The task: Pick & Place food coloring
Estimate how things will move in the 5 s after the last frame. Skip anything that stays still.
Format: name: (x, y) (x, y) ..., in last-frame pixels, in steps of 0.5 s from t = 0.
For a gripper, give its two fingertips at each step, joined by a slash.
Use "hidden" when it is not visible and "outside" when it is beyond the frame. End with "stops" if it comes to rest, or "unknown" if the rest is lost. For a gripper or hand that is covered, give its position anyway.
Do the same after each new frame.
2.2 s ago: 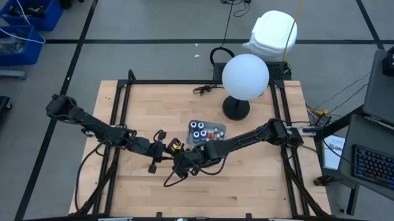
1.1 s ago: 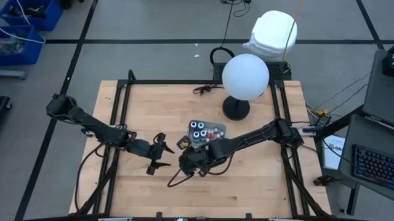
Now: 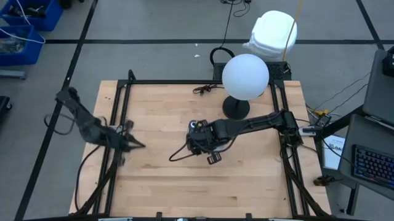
robot's left gripper: (148, 149)/(148, 149) (147, 137)/(147, 138) (149, 132)/(149, 132) (149, 131)/(149, 133) (149, 131)/(149, 133) (149, 131)/(149, 133) (149, 131)/(149, 133) (149, 131)/(149, 133) (149, 131)/(149, 133) (149, 131)/(149, 133) (153, 145)/(153, 147)
robot's right gripper: (203, 145)/(203, 143) (206, 139)/(206, 137) (211, 127)/(211, 125) (216, 131)/(215, 129) (215, 137)/(215, 135) (216, 145)/(216, 143) (215, 147)/(215, 145) (215, 150)/(214, 146) (220, 139)/(219, 135) (242, 135)/(242, 135) (242, 143)/(242, 143)

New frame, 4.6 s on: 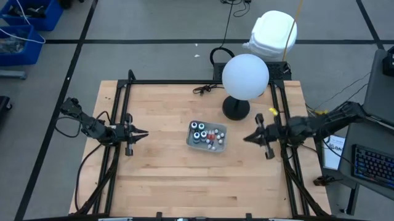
robot's left gripper: (149, 132)/(149, 134) (156, 153)/(155, 155) (170, 203)/(170, 203) (184, 218)/outside (184, 217)/outside (185, 214)/outside (184, 219)/outside (179, 220)/outside (177, 212)/(176, 215) (185, 188)/(184, 191) (191, 175)/(191, 178)
robot's right gripper: (243, 138)/(243, 138) (241, 144)/(241, 144) (238, 146)/(238, 146) (238, 146)/(238, 146) (237, 147)/(237, 147) (237, 147)/(237, 147) (237, 147)/(237, 147) (237, 147)/(237, 147) (237, 147)/(237, 147) (221, 168)/(221, 168) (205, 174)/(204, 170)

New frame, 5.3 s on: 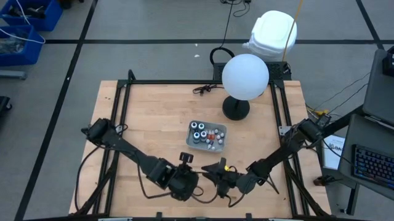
blue food coloring bottle: hidden hidden hidden hidden (198, 171) (200, 184) (201, 189) (201, 187) (201, 186) stops
robot's left gripper: (194, 173)/(193, 176) (200, 166)/(200, 169) (202, 165)/(201, 168) (202, 163)/(201, 168) (197, 163)/(193, 175) (197, 181)/(194, 188) (203, 184)/(199, 189) (206, 181)/(203, 184) (203, 184)/(201, 186) (203, 186)/(201, 189) (203, 183)/(201, 186)
robot's right gripper: (202, 174)/(202, 168) (201, 170)/(201, 166) (201, 167)/(201, 163) (201, 166)/(201, 164) (200, 170)/(201, 168) (206, 188)/(206, 185) (205, 188)/(205, 185) (204, 185)/(204, 182) stops

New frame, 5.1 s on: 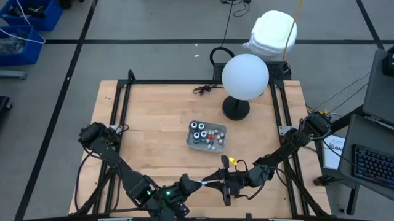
robot's left gripper: (203, 184)/(201, 186) (203, 182)/(201, 185) (203, 183)/(201, 186) (203, 183)/(201, 186) (203, 184)/(202, 185) (202, 181)/(201, 183) (202, 171)/(200, 173) (210, 133)/(209, 136) (212, 121)/(211, 124) (213, 136)/(211, 138) (213, 137)/(212, 139)
robot's right gripper: (204, 183)/(203, 181) (204, 185)/(204, 182) (204, 185)/(204, 182) (204, 185)/(204, 182) (204, 185)/(204, 182) (205, 179)/(206, 168) (221, 185)/(223, 177) (240, 189)/(240, 188) (237, 175)/(237, 175) (230, 163)/(230, 163) (230, 163)/(230, 163)

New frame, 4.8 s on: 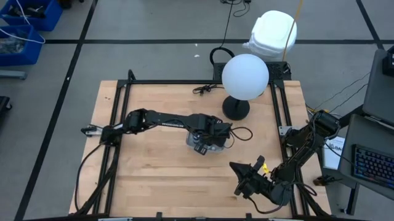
robot's left gripper: (212, 137)/(211, 139) (216, 135)/(215, 137) (214, 135)/(212, 138) (215, 136)/(212, 139) (216, 133)/(213, 138) (194, 131)/(193, 132) (156, 117)/(156, 117) (155, 121)/(155, 121) (156, 128)/(156, 128) (151, 128)/(151, 128) (149, 132)/(149, 132)
robot's right gripper: (230, 163)/(230, 163) (229, 163)/(229, 163) (225, 161)/(225, 161) (224, 160)/(224, 160) (224, 160)/(224, 160) (223, 160)/(223, 160) (215, 153)/(215, 153) (235, 128)/(235, 128) (243, 125)/(243, 125) (247, 123)/(247, 123) (246, 122)/(246, 122)

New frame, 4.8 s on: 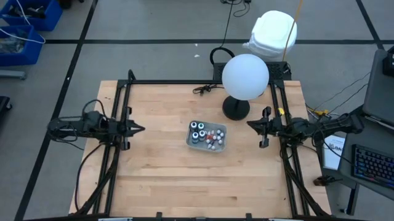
robot's left gripper: (146, 128)/(146, 128) (153, 137)/(153, 137) (153, 140)/(153, 140) (156, 149)/(156, 149) (153, 147)/(153, 147) (151, 143)/(151, 143) stops
robot's right gripper: (246, 123)/(246, 123) (246, 122)/(246, 122) (243, 127)/(243, 127) (243, 133)/(243, 133) (245, 136)/(245, 136) stops

